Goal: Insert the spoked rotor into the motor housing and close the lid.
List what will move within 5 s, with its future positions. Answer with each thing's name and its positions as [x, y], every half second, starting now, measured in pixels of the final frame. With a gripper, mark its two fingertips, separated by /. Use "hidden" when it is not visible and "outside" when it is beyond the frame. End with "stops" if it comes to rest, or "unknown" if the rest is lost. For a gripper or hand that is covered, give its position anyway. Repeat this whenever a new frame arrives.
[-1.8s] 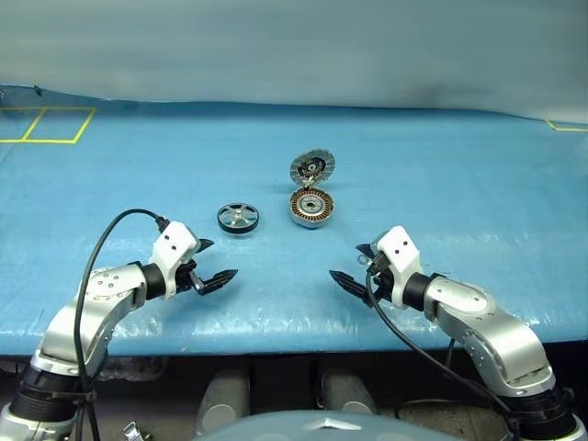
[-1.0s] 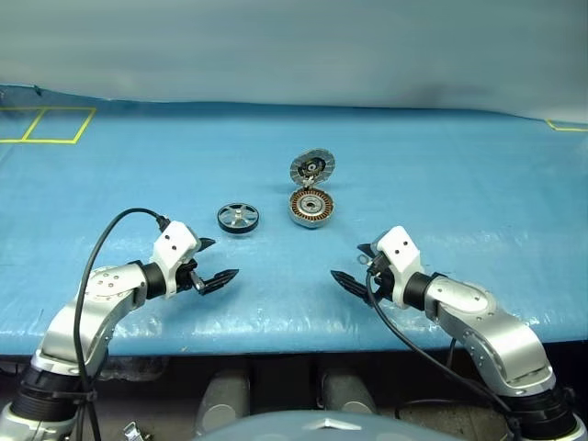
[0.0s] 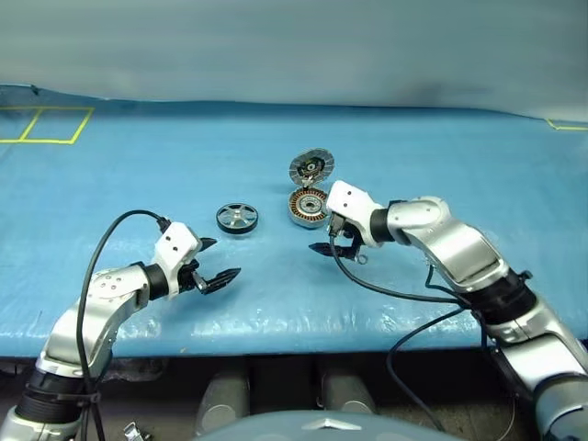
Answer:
motor housing with copper coils: [311, 208] [311, 208] [311, 208] [305, 208] [295, 220] [291, 239] [289, 251] stops
round grey motor lid: [311, 167] [311, 167] [311, 167] [305, 166] [295, 177] [295, 196] [296, 209] stops
left gripper: [242, 268]/[218, 241] [243, 277]/[218, 249] [243, 278]/[218, 251] [244, 281]/[218, 254] [248, 278]/[222, 252] [253, 279]/[228, 253] [256, 280]/[231, 254] [256, 281]/[231, 255] [257, 282]/[233, 256] stops
right gripper: [308, 246]/[322, 209] [298, 233]/[307, 193] [301, 234]/[308, 191] [299, 227]/[304, 192] [291, 238]/[296, 204] [288, 258]/[293, 223] [287, 272]/[293, 234] [278, 285]/[287, 235] [273, 292]/[284, 235] [277, 293]/[286, 235] [283, 289]/[291, 230]

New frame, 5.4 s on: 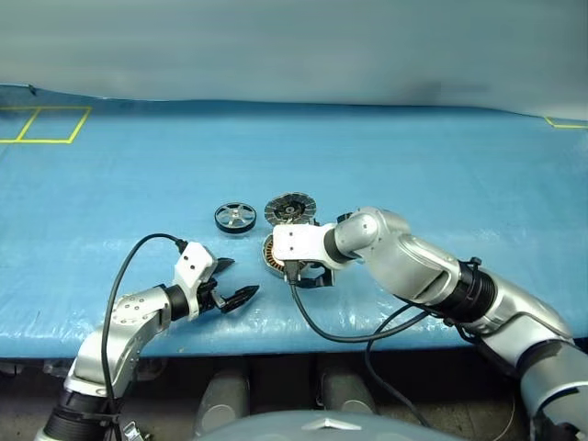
small metal washer: [362, 259] [362, 259] [362, 259] [362, 259] [355, 264] [328, 258] [301, 252] [285, 249] stops
right gripper: [288, 283]/[296, 224] [321, 262]/[341, 222] [338, 254]/[369, 234] [346, 254]/[379, 250] [349, 262]/[357, 260] [323, 258]/[330, 255] [298, 253]/[303, 249] [282, 251]/[286, 246] [281, 251]/[286, 246] [282, 252]/[288, 245] [276, 253]/[296, 240]

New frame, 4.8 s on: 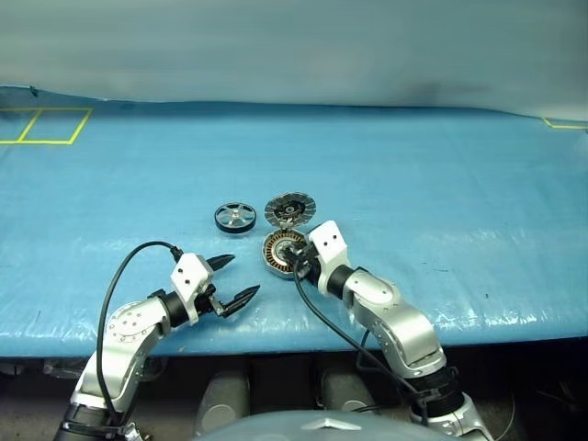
left gripper: [260, 286]/[235, 256] [260, 286]/[235, 257] [259, 287]/[235, 258] [259, 287]/[235, 258] [260, 286]/[235, 257] [260, 286]/[235, 257] [248, 271]/[228, 242] [228, 246]/[215, 214] [216, 227]/[214, 195] [226, 220]/[226, 193] [227, 221]/[228, 198]
right gripper: [282, 253]/[291, 244] [275, 253]/[291, 242] [274, 252]/[282, 245] [276, 251]/[280, 247] [281, 251]/[285, 247] [286, 250]/[289, 246] [292, 249]/[296, 245] [301, 247]/[305, 243] [301, 253]/[305, 249] [299, 256]/[302, 253] [300, 259]/[303, 255]

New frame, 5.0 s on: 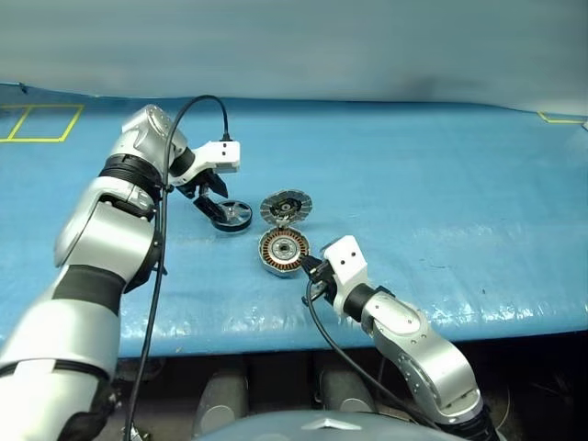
spoked rotor: [231, 216] [231, 216] [231, 216] [231, 216] [230, 215] [231, 217] [218, 220] [218, 242] [265, 257] [278, 241] [279, 240]
left gripper: [227, 221]/[228, 198] [225, 219]/[225, 195] [227, 217]/[226, 192] [231, 217]/[231, 202] [229, 222]/[229, 210] [230, 222]/[232, 211] [217, 225]/[220, 213] [215, 247]/[222, 233] [260, 264]/[265, 246] [273, 248]/[276, 230] [274, 247]/[278, 229]

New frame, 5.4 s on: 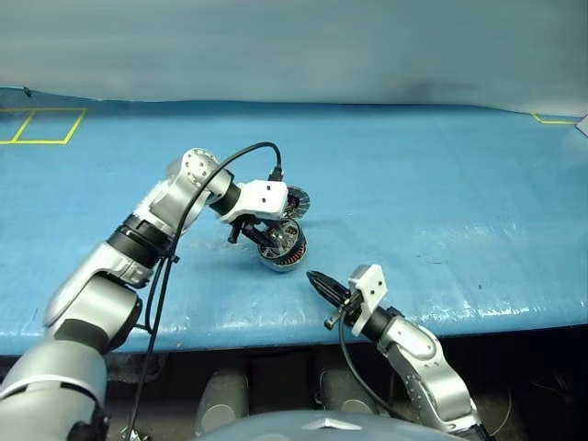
left gripper: [276, 246]/[279, 229] [275, 243]/[279, 226] [274, 244]/[279, 227] [274, 245]/[278, 228] [273, 245]/[278, 229] [274, 245]/[278, 229] [276, 248]/[284, 228] [277, 253]/[292, 226] [275, 260]/[285, 240] [272, 267]/[274, 258] [273, 272]/[271, 269]
right gripper: [306, 274]/[309, 271] [304, 275]/[307, 272] [305, 273]/[307, 270] [307, 272]/[309, 269] [308, 272]/[311, 269] [310, 272]/[313, 269] [311, 273]/[313, 271] [311, 274]/[313, 272] [297, 263]/[300, 260] [280, 248]/[283, 245] [269, 242]/[273, 238]

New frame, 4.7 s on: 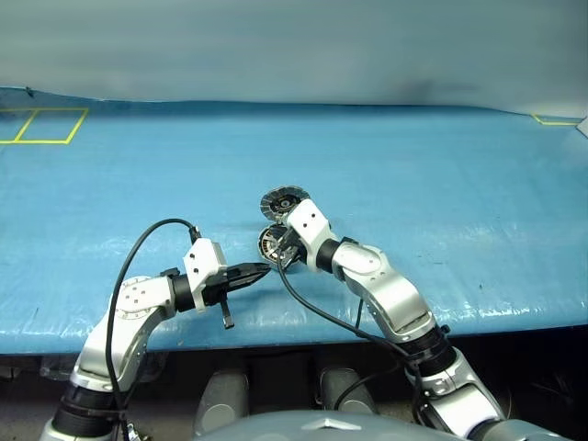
round grey motor lid: [285, 204] [285, 204] [285, 204] [285, 204] [285, 204] [288, 209] [287, 227] [286, 242] stops
left gripper: [271, 269]/[269, 266] [270, 261]/[268, 258] [255, 203]/[253, 199] [258, 161]/[255, 157] [287, 175]/[284, 172] [299, 196]/[296, 191] [300, 219]/[299, 215] [296, 239]/[297, 234] [284, 246]/[285, 241] [273, 240]/[271, 237] [258, 256]/[255, 254]
right gripper: [273, 243]/[277, 239] [274, 246]/[277, 243] [299, 266]/[302, 263] [314, 272]/[318, 269] [319, 269]/[322, 267] [322, 270]/[325, 268] [326, 271]/[330, 269] [329, 269]/[332, 267] [326, 260]/[331, 257] [309, 237]/[320, 226] [271, 255]/[289, 223]

